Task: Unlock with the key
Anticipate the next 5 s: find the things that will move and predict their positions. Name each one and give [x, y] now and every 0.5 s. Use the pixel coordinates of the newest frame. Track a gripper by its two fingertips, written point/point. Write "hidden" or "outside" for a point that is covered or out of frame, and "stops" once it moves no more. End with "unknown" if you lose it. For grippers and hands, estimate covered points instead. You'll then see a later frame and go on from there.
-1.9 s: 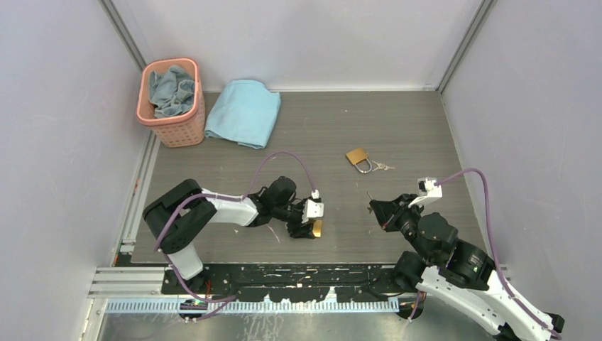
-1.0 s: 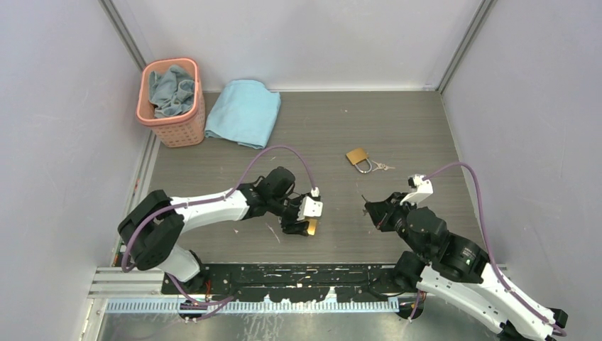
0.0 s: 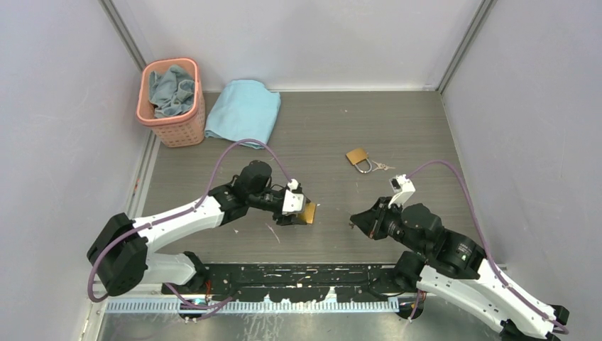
brass padlock: [302, 213] [303, 215] [304, 217] [303, 217] [303, 217] [303, 218] [303, 219] [303, 219] [302, 222] [300, 224] [300, 228]
small silver keys: [352, 222] [337, 228] [325, 232] [324, 231] [324, 232] [324, 232] [323, 232] [323, 233] [322, 235] [319, 237] [316, 240]
robot's left gripper: [310, 204]/[307, 222] [314, 208]/[309, 226] [314, 210]/[309, 228] [314, 210]/[309, 229] [314, 210]/[309, 228] [314, 209]/[309, 228] [314, 211]/[309, 229] [313, 212]/[309, 231] [313, 216]/[308, 234] [311, 219]/[306, 237] [311, 223]/[306, 241]
robot's right gripper: [351, 217]/[352, 217] [332, 229]/[333, 229] [325, 229]/[326, 230] [323, 227]/[324, 228] [324, 228]/[326, 229] [324, 228]/[325, 228] [323, 228]/[324, 228] [323, 229]/[324, 229] [321, 231]/[323, 232] [319, 233]/[320, 234] [314, 235]/[315, 235]

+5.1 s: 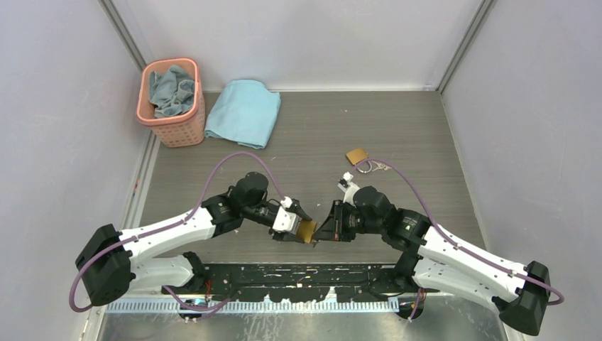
brass padlock: [300, 228] [299, 228] [301, 230] [305, 231] [305, 229] [306, 228] [306, 228] [306, 228] [306, 221] [303, 210] [302, 203]
small silver keys: [315, 240] [315, 240] [317, 241] [322, 240] [320, 239] [323, 235] [322, 236] [321, 235] [319, 230] [317, 218] [317, 211]
robot's left gripper: [311, 223]/[306, 241] [311, 224]/[306, 242] [314, 227]/[308, 245] [316, 224]/[310, 242] [316, 222]/[310, 240] [317, 221]/[311, 239] [317, 220]/[312, 238] [317, 220]/[311, 239] [315, 214]/[310, 232] [314, 202]/[311, 219] [313, 194]/[311, 212]
robot's right gripper: [314, 236]/[315, 236] [313, 237]/[314, 237] [310, 234]/[319, 233] [321, 234]/[329, 233] [316, 233]/[321, 233] [322, 233]/[329, 233] [321, 233]/[324, 233] [321, 234]/[322, 234] [318, 225]/[320, 226] [317, 212]/[318, 213] [317, 204]/[318, 205]

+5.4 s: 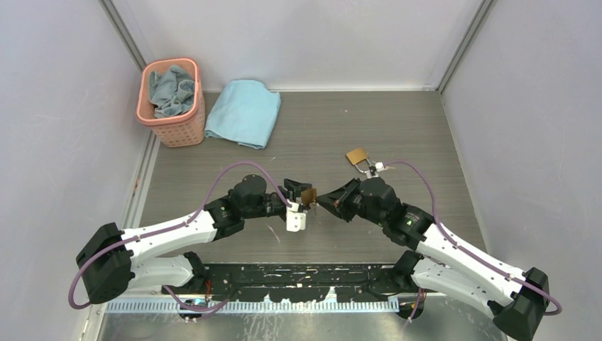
brass padlock: [302, 198] [304, 199] [309, 205] [311, 205] [312, 204] [310, 204] [307, 204] [308, 205] [309, 206] [292, 202] [262, 194]
small silver keys: [317, 204] [318, 208] [324, 210] [328, 208] [328, 207] [326, 207] [323, 207] [323, 209] [322, 211] [303, 209] [273, 198]
robot's left gripper: [312, 188]/[311, 205] [312, 187]/[312, 205] [319, 196]/[317, 214] [322, 195]/[321, 213] [321, 197]/[320, 215] [321, 196]/[320, 215] [316, 197]/[316, 215] [305, 190]/[308, 225] [265, 186]/[280, 217] [236, 192]/[260, 212] [230, 200]/[254, 216]
robot's right gripper: [318, 198]/[318, 199] [317, 196]/[319, 199] [318, 199]/[336, 203] [317, 212]/[334, 210] [314, 208]/[328, 205] [312, 209]/[322, 206] [311, 208]/[316, 206] [313, 208]/[317, 207] [313, 210]/[318, 208] [292, 202]/[296, 201] [261, 194]/[266, 192]

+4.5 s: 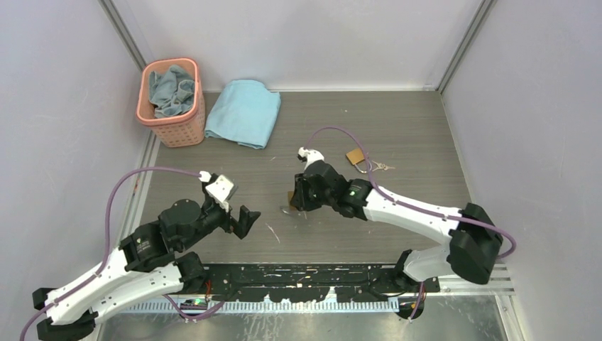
brass padlock: [293, 202] [262, 194] [250, 181] [245, 168] stops
small silver keys: [304, 209] [273, 198] [263, 183] [261, 173] [265, 170] stops
robot's left gripper: [236, 192]/[260, 212] [230, 200]/[254, 216] [230, 203]/[254, 218] [229, 202]/[254, 218] [228, 202]/[253, 217] [226, 202]/[252, 216] [221, 204]/[249, 215] [218, 208]/[246, 216] stops
robot's right gripper: [292, 202]/[297, 201] [262, 194]/[266, 192] [248, 179]/[253, 178] [250, 167]/[254, 167] [248, 159]/[257, 160] [258, 151]/[275, 152] [288, 138]/[313, 136] [334, 152]/[360, 152] [349, 151]/[374, 156] [347, 151]/[370, 157] [331, 162]/[353, 169]

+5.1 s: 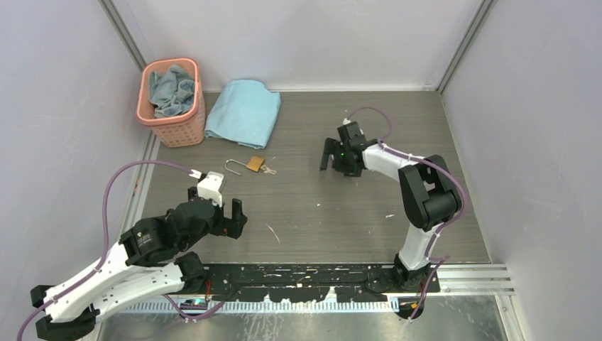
brass padlock: hidden hidden [356, 163] [355, 161] [354, 160] [353, 159] [352, 158] [346, 171] [336, 187] [333, 176] [335, 182]
robot's right gripper: [322, 168]/[345, 174] [329, 163]/[355, 165] [334, 162]/[358, 167] [343, 154]/[366, 162] [337, 140]/[359, 147] [335, 147]/[350, 150] [336, 158]/[338, 158] [340, 170]/[342, 171] [321, 177]/[325, 180] [322, 165]/[339, 170] [329, 174]/[355, 174]

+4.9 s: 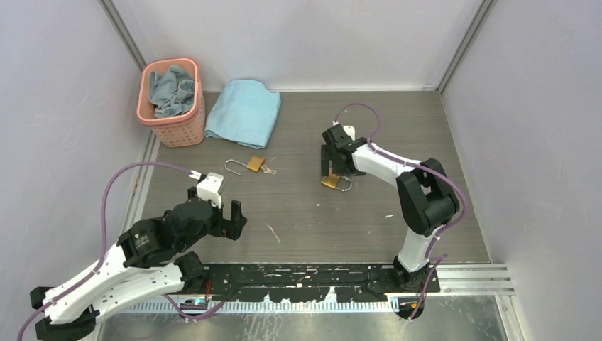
small silver keys: hidden hidden hidden hidden hidden hidden [383, 167] [383, 167] [379, 169] [361, 177] [351, 190]
robot's right gripper: [330, 174]/[355, 174] [322, 180]/[347, 179] [310, 172]/[333, 172] [300, 169]/[323, 169] [293, 175]/[315, 175] [306, 167]/[330, 165] [367, 156]/[392, 160] [373, 163]/[391, 167] [378, 165]/[384, 166] [359, 175]/[360, 175] [348, 193]/[349, 193]

